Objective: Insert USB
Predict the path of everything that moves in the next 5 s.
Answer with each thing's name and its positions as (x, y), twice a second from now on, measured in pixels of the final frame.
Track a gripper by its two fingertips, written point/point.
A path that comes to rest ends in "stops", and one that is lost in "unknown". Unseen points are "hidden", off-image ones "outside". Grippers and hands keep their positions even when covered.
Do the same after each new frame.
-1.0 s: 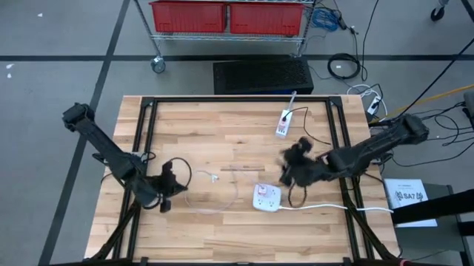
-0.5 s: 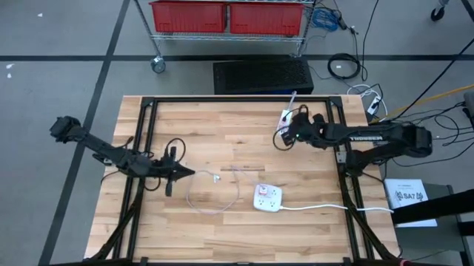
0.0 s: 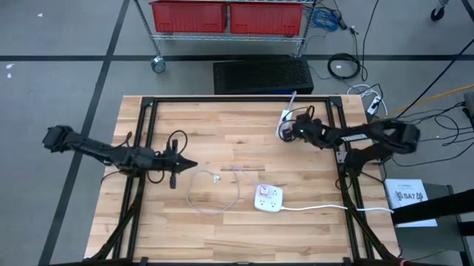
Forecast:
slim white power strip: (284, 123) (267, 117) stops
square white power strip: (268, 198) (269, 198) (271, 199) (272, 199) (273, 199) (277, 200) (286, 203) (292, 204) stops
pink USB cable: (220, 190) (221, 190) (222, 190) (223, 190) (224, 190) (228, 191) (235, 192) (242, 193) stops
black USB cable: (306, 123) (290, 120) stops
robot's left gripper: (198, 165)/(198, 165) (199, 161)/(199, 161) (200, 159)/(200, 159) (201, 138)/(201, 138) (191, 137)/(191, 137) (184, 138)/(184, 138) (186, 137)/(186, 137) stops
robot's right gripper: (292, 124)/(292, 124) (268, 127)/(268, 127) (265, 146)/(265, 146) (280, 142)/(280, 142) (298, 140)/(298, 140) (300, 140)/(300, 140) (296, 141)/(296, 141) stops

